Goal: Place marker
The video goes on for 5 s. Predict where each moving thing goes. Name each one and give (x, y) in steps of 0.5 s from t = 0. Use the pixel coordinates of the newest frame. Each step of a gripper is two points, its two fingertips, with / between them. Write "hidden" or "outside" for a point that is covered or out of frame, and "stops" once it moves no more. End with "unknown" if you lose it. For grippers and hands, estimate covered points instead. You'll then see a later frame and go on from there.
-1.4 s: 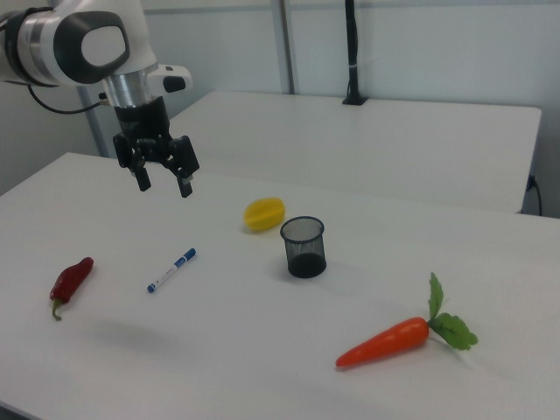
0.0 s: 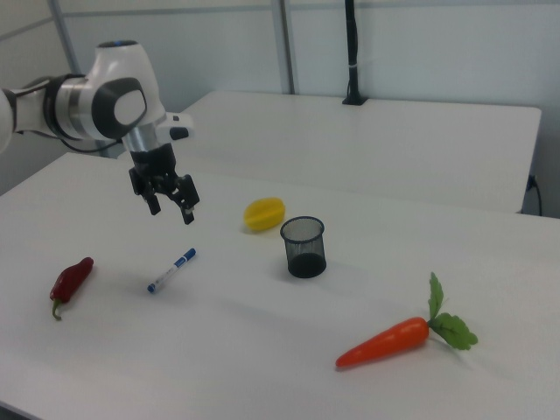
blue and white marker: (172, 270) (172, 270) (172, 271) (173, 272) (175, 262) (178, 250) (218, 229) (264, 206) (303, 192) (314, 213) (313, 226)
gripper: (190, 222)/(159, 213) (199, 244)/(171, 236) (204, 257)/(178, 250) (202, 263)/(187, 259) (194, 261)/(188, 260) (195, 247)/(189, 245) (230, 201)/(225, 200) (282, 168)/(277, 166) (324, 175)/(319, 172) (329, 186)/(322, 183) (333, 191)/(310, 181)

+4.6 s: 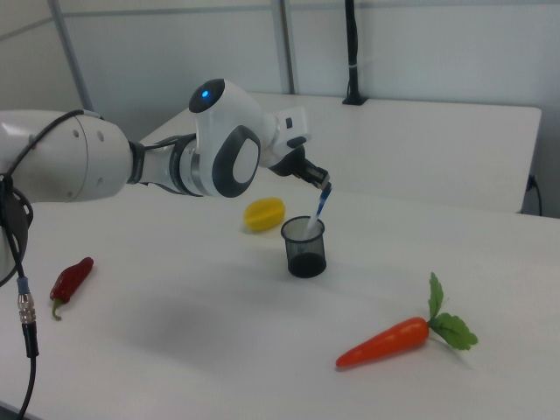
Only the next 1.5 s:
blue and white marker: (316, 215) (312, 227) (309, 239) (309, 239)
gripper: (329, 188)/(321, 184) (334, 191)/(308, 180) (314, 180)/(285, 169) (261, 177)/(231, 173)

